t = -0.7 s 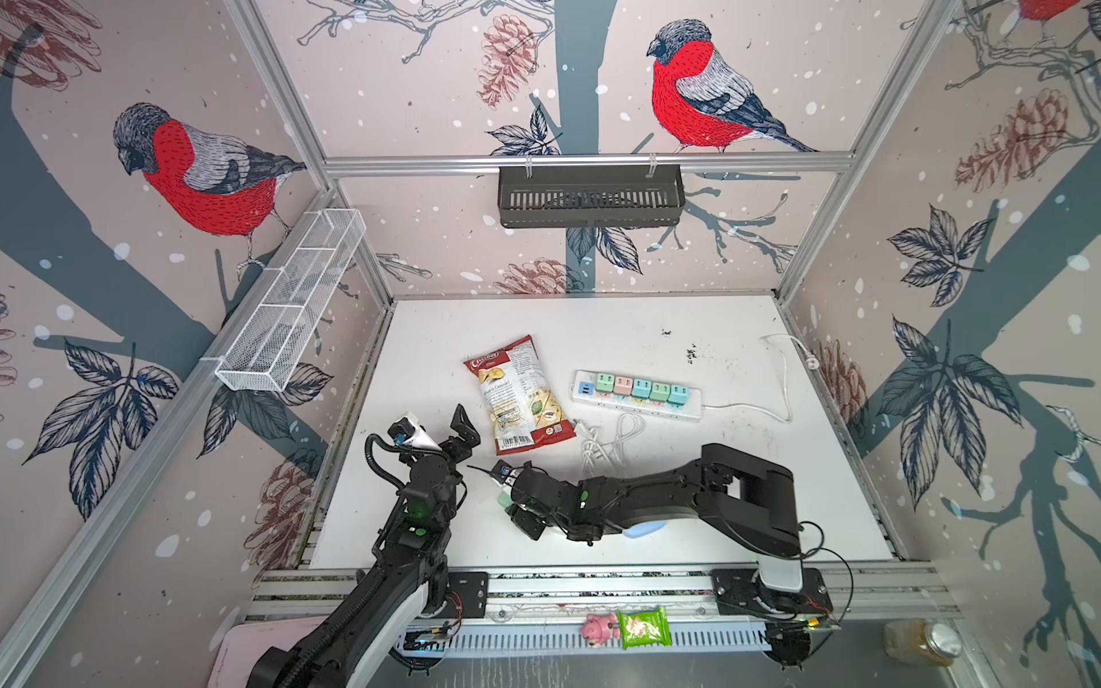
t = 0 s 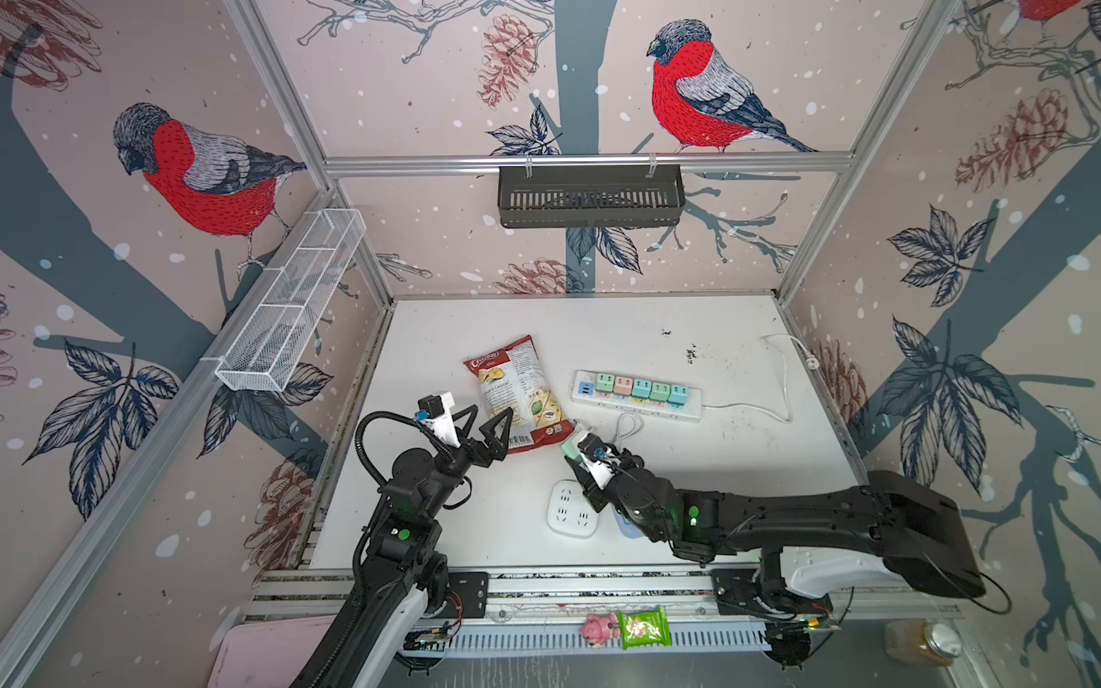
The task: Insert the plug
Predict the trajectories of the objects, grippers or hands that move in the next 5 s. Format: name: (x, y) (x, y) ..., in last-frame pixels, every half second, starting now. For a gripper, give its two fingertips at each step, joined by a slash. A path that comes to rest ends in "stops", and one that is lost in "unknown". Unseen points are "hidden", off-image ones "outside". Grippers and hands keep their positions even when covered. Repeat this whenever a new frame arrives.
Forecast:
robot's left gripper: (478, 407)/(511, 410) (536, 434)/(553, 464) (564, 439)/(578, 467) (576, 444)/(588, 468) (584, 446)/(590, 456) (576, 429)/(584, 440) (582, 468)/(585, 485) (584, 497)/(584, 513) (588, 502)/(587, 518) stops
robot's right gripper: (567, 457)/(583, 441) (584, 445)/(602, 429) (573, 456)/(590, 438) (569, 460)/(585, 442) (569, 463)/(584, 445) (597, 461)/(634, 428) (694, 398)/(741, 399) (705, 406)/(748, 411) (697, 408)/(740, 410) stops

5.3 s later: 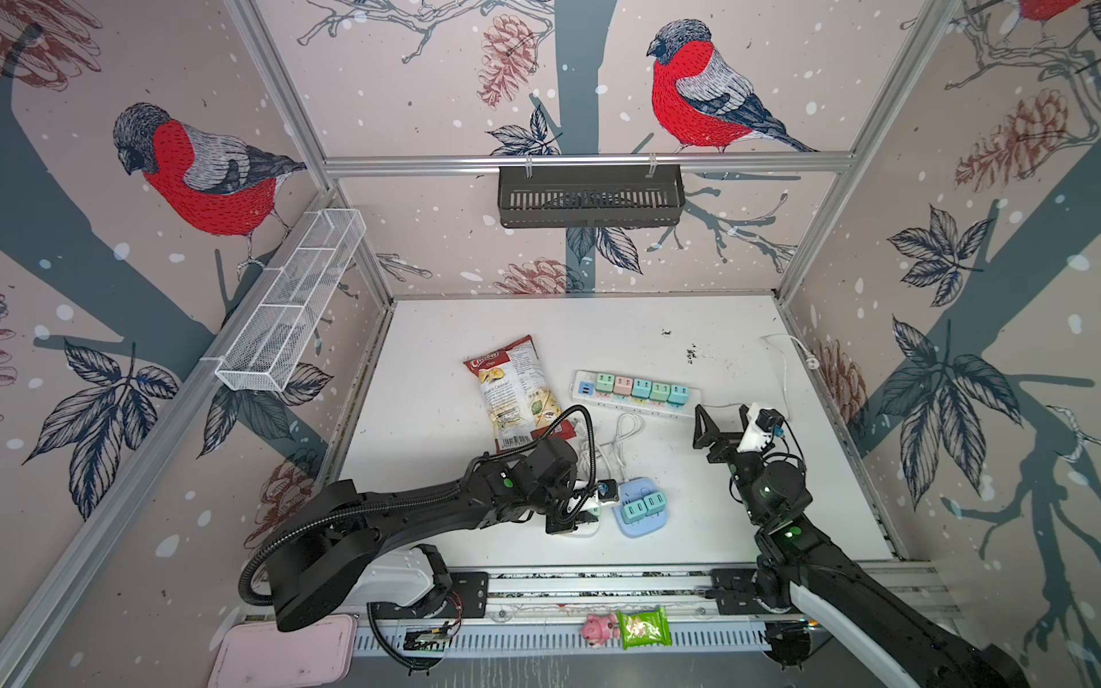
robot's left gripper: (595, 505)/(595, 520) (614, 502)/(616, 516) (612, 503)/(615, 517) (614, 505)/(618, 519) (602, 480)/(617, 531) (496, 398)/(544, 422) (397, 422)/(441, 404) (422, 402)/(466, 396) (427, 386)/(470, 383) stops
robot's right gripper: (698, 407)/(740, 408) (699, 407)/(741, 407) (699, 407)/(741, 407) (699, 407)/(741, 407) (699, 407)/(741, 408) (733, 388)/(773, 403) (744, 355)/(788, 375) (756, 396)/(801, 417) (736, 389)/(781, 402) (737, 381)/(782, 394) (737, 381)/(782, 393)

